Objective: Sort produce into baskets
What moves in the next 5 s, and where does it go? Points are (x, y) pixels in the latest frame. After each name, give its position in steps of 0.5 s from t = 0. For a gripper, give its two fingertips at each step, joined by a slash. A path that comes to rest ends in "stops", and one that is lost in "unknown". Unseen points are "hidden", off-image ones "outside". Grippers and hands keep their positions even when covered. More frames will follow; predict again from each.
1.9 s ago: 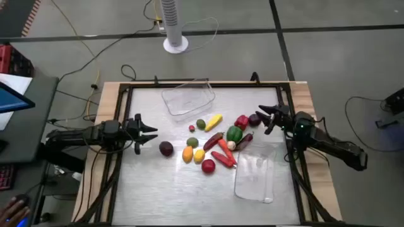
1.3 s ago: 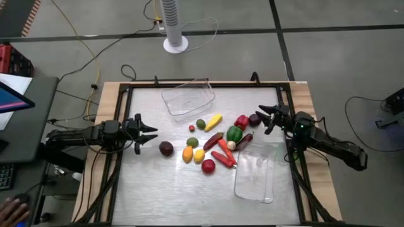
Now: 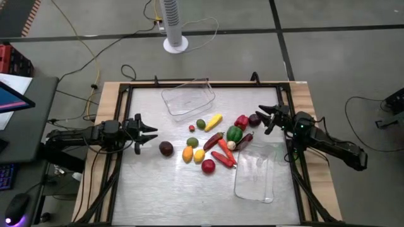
dark purple avocado: (166, 149) (166, 149) (166, 149) (166, 149) (166, 149) (166, 149) (166, 149) (167, 149) (172, 137) (177, 121) (182, 105)
robot's left gripper: (158, 131)/(158, 135) (158, 131)/(158, 135) (157, 126)/(158, 130) (157, 126)/(158, 130) (157, 132)/(156, 137) (165, 132)/(164, 145) (168, 134)/(168, 149) (170, 142)/(169, 156) (171, 137)/(171, 148) (180, 99)/(185, 110) (183, 94)/(188, 108)
robot's right gripper: (256, 112)/(259, 106) (256, 112)/(259, 106) (256, 112)/(259, 106) (259, 106)/(262, 102) (260, 106)/(262, 101) (251, 108)/(254, 98) (242, 113)/(247, 100) (239, 113)/(244, 101) (238, 114)/(243, 102) (236, 114)/(240, 102) (235, 117)/(239, 105)

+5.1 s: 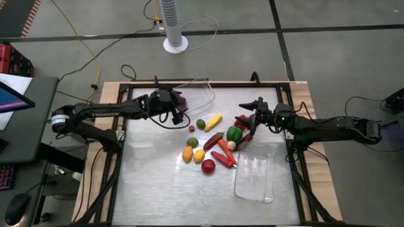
round green lime: (201, 124) (201, 124) hidden hidden hidden hidden hidden (204, 96) stops
robot's left gripper: (182, 93)/(188, 108) (195, 117)/(196, 132) (203, 119)/(202, 131) (202, 119)/(200, 128) (202, 122)/(200, 127) (199, 103)/(199, 108) (189, 93)/(192, 103) (208, 117)/(209, 128) (213, 117)/(215, 125) (213, 117)/(214, 124) (212, 119)/(212, 122)

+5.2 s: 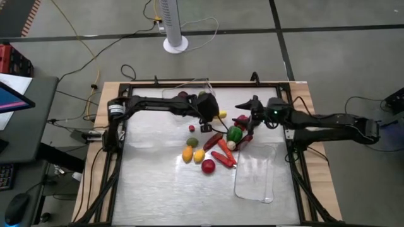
yellow corn cob: (217, 116) (215, 117) (215, 119) (214, 120) (214, 118) (218, 115) (227, 118) (229, 118) (231, 118) (236, 126) (248, 144)
robot's left gripper: (213, 114)/(214, 116) (216, 113)/(216, 115) (218, 114)/(218, 122) (215, 111)/(216, 120) (213, 118)/(213, 121) (217, 110)/(216, 114) (227, 115)/(227, 119) (230, 113)/(230, 118) (230, 110)/(229, 118) (222, 115)/(222, 129) (204, 119)/(205, 133)
robot's right gripper: (232, 120)/(235, 107) (232, 120)/(235, 107) (229, 123)/(232, 110) (228, 122)/(232, 109) (228, 121)/(232, 108) (232, 120)/(236, 106) (232, 121)/(236, 108) (233, 122)/(236, 112) (234, 120)/(236, 114) (238, 129)/(238, 122) (259, 150)/(259, 142)

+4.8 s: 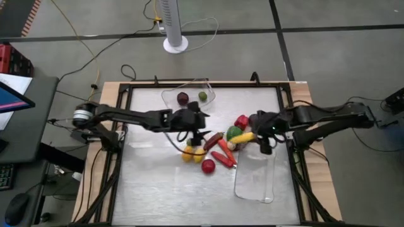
yellow corn cob: (242, 138) (257, 153) (258, 161) stops
orange mango: (187, 154) (187, 154) (187, 154) (188, 153) hidden hidden hidden hidden (186, 110) stops
robot's left gripper: (209, 116)/(211, 130) (200, 128)/(201, 141) (195, 140)/(195, 153) (188, 145)/(192, 156) (185, 147)/(189, 158) (185, 142)/(187, 149) (186, 108)/(190, 117) (182, 95)/(188, 108) (196, 130)/(195, 142) (198, 134)/(197, 145) (193, 133)/(192, 141)
robot's right gripper: (249, 143)/(249, 134) (263, 158)/(264, 148) (256, 151)/(257, 139) (248, 134)/(252, 122) (244, 129)/(247, 117) (245, 129)/(248, 117) (240, 130)/(244, 118) (237, 132)/(240, 120) stops

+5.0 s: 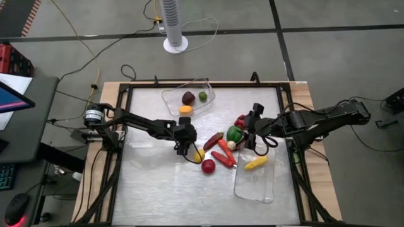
small red strawberry: hidden (192, 129) (192, 129) (192, 129) hidden hidden hidden hidden hidden hidden (180, 105)
robot's left gripper: (193, 133)/(192, 141) (196, 119)/(197, 127) (184, 94)/(189, 105) (195, 119)/(195, 130) (195, 122)/(195, 132) (193, 124)/(193, 133) (193, 127)/(192, 134) (194, 127)/(194, 131) (188, 99)/(190, 104) (194, 111)/(195, 123) (201, 141)/(201, 153)

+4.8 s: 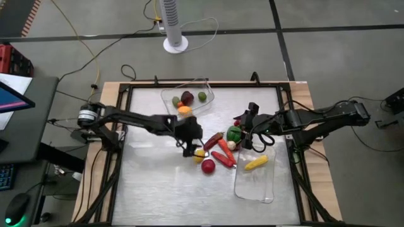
yellow lemon: (199, 156) (199, 156) (198, 155) hidden hidden (176, 111) stops
reddish-brown sweet potato: (213, 141) (213, 141) (213, 141) (213, 141) (213, 141) (213, 141) (213, 141) (213, 141) (214, 141) (215, 141) (224, 139)
robot's left gripper: (202, 136)/(201, 146) (199, 141)/(202, 155) (198, 147)/(201, 158) (195, 144)/(196, 150) (186, 102)/(190, 110) (183, 95)/(189, 106) (200, 122)/(203, 133) (210, 131)/(212, 141) (211, 137)/(214, 147) (212, 140)/(212, 143) (224, 138)/(224, 143)
robot's right gripper: (231, 131)/(234, 119) (230, 131)/(233, 118) (231, 131)/(233, 118) (231, 130)/(233, 118) (230, 129)/(233, 117) (230, 130)/(233, 118) (228, 129)/(231, 116) (227, 130)/(229, 117) (230, 128)/(232, 116) (231, 129)/(234, 117) (239, 120)/(242, 108)

